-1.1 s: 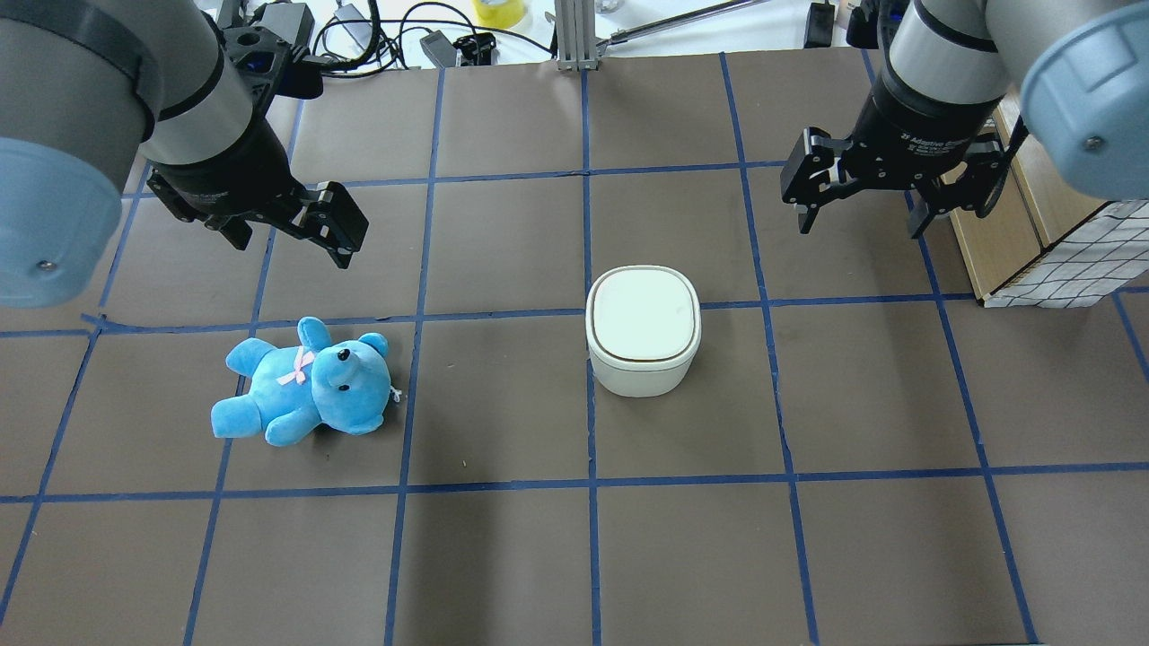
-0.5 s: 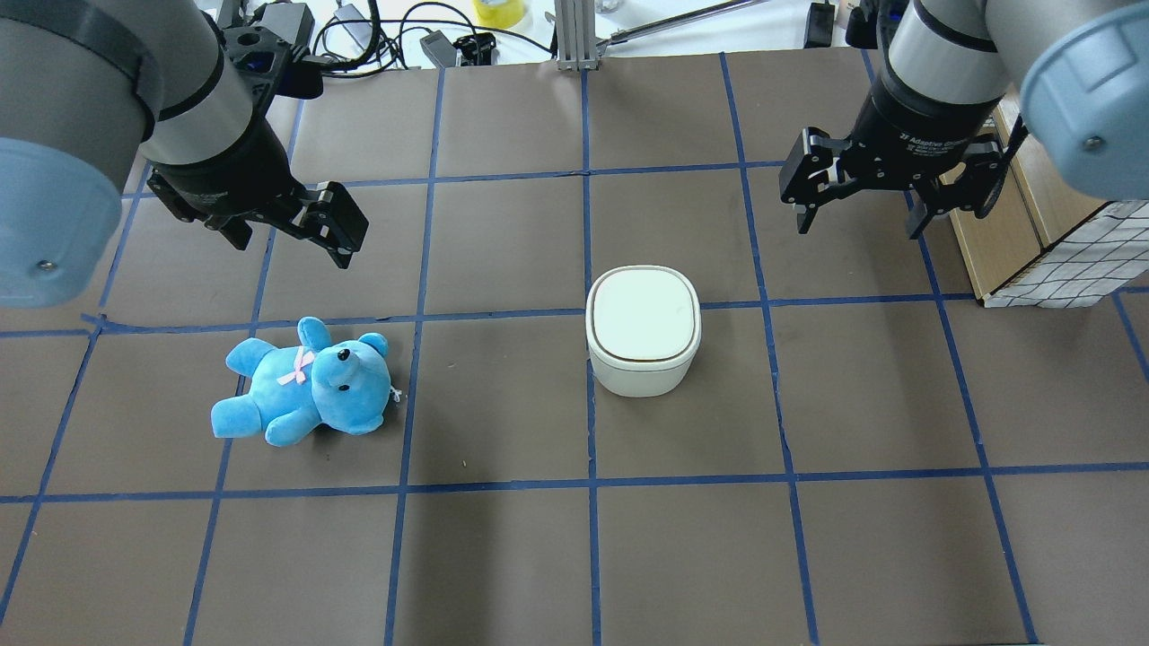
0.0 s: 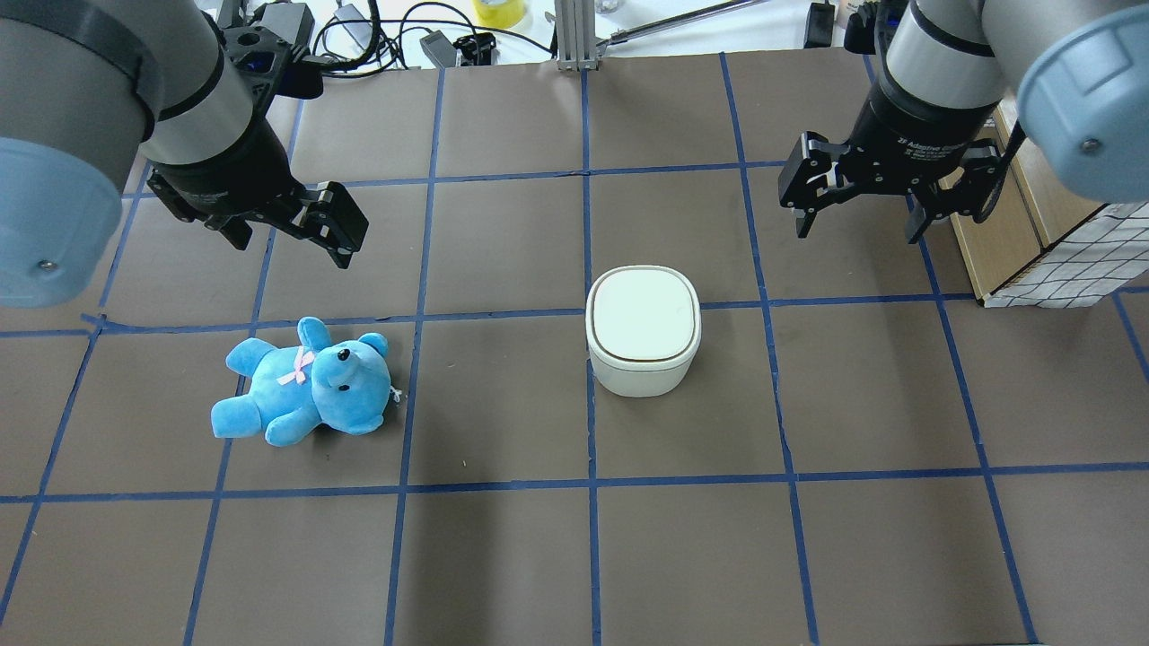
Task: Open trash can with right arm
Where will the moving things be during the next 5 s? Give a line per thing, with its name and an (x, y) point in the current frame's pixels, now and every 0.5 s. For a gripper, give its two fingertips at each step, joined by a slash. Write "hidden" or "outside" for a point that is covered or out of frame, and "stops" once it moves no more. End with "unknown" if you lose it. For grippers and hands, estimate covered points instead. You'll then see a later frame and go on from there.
robot's right gripper: (805, 230)/(906, 236) (807, 232)/(908, 238) (807, 231)/(908, 238) (806, 232)/(907, 238) (802, 232)/(899, 238) (804, 234)/(888, 240) (813, 246)/(845, 249) (772, 248)/(772, 248) (712, 267)/(712, 267) (698, 297)/(698, 297) (692, 308)/(692, 308)

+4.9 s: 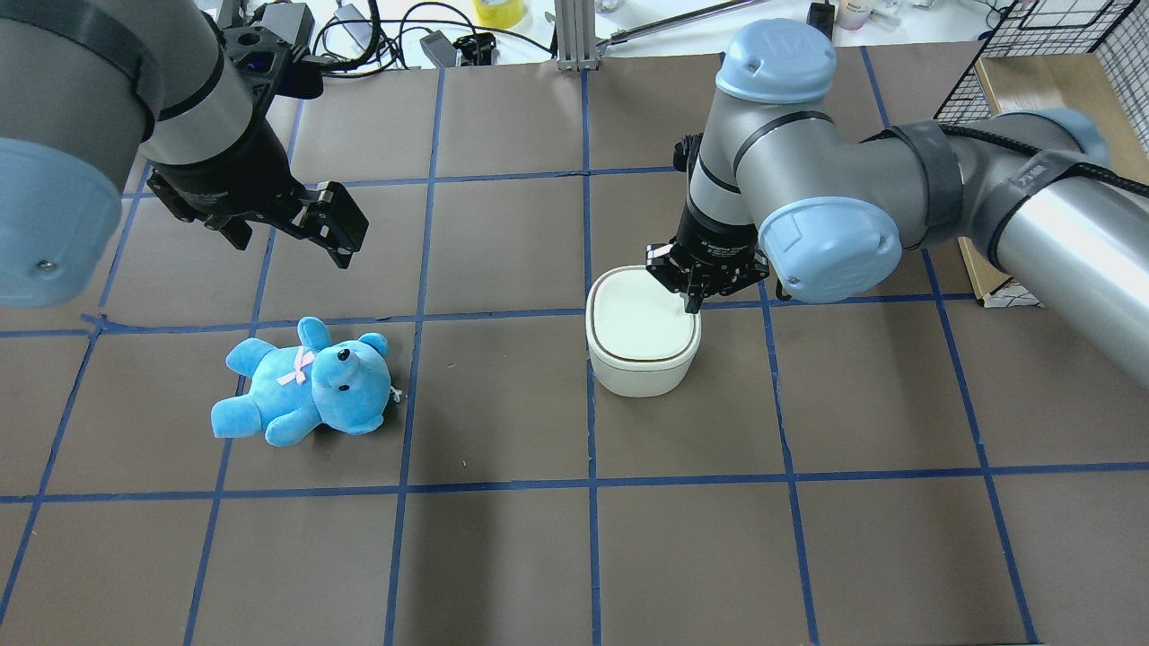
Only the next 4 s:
robot's right gripper: (693, 307)/(693, 307) (689, 311)/(689, 311) (689, 313)/(689, 313) (690, 317)/(690, 317) (685, 294)/(685, 294) (683, 254)/(694, 255) (721, 224)/(795, 227) (795, 232)/(892, 231) (803, 236)/(902, 235)

